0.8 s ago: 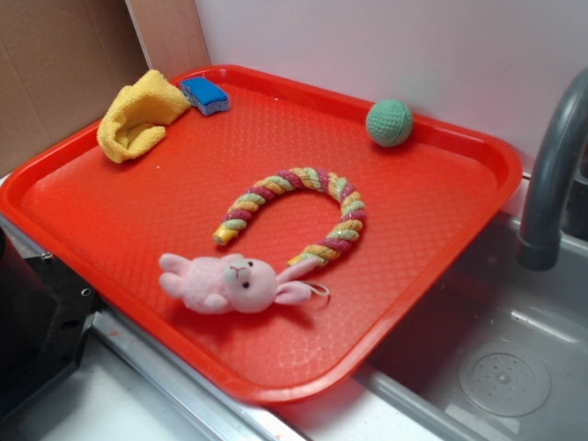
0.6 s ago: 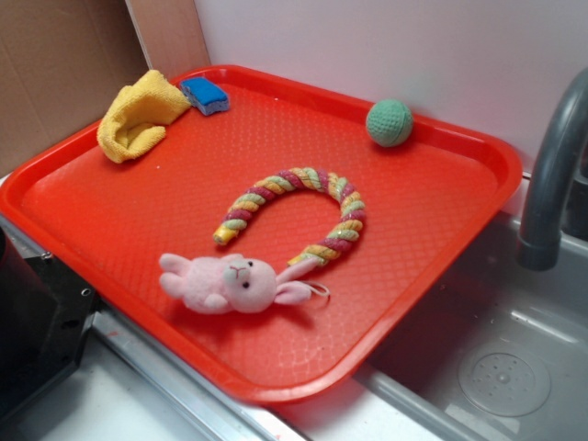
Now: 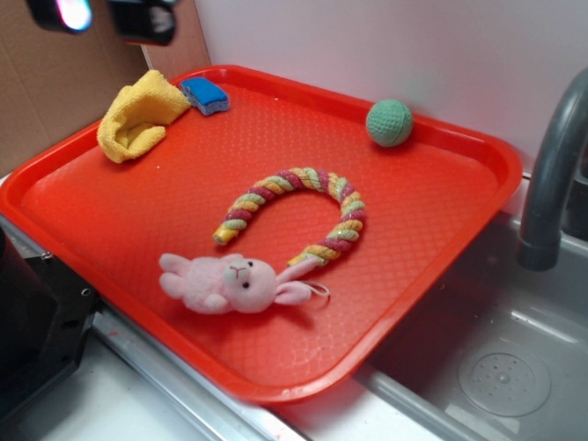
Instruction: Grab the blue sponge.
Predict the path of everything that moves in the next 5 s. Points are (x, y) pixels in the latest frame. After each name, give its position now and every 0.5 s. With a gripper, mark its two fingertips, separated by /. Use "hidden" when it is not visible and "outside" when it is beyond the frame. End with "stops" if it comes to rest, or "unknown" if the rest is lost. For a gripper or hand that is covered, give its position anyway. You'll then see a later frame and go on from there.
blue sponge: (205, 96) (205, 96) (205, 96) (205, 96) (205, 96) (205, 96) (202, 89) (195, 74) (186, 58) (158, 45) (135, 39)
robot's right gripper: (86, 34)/(153, 42) (120, 64)/(193, 55) (133, 77)/(204, 66) (187, 124)/(248, 108) (177, 112)/(235, 97) (183, 105)/(238, 90) (188, 112)/(240, 98) (188, 114)/(225, 105) (178, 69)/(223, 68) (144, 51)/(193, 56) (132, 39)/(174, 45)

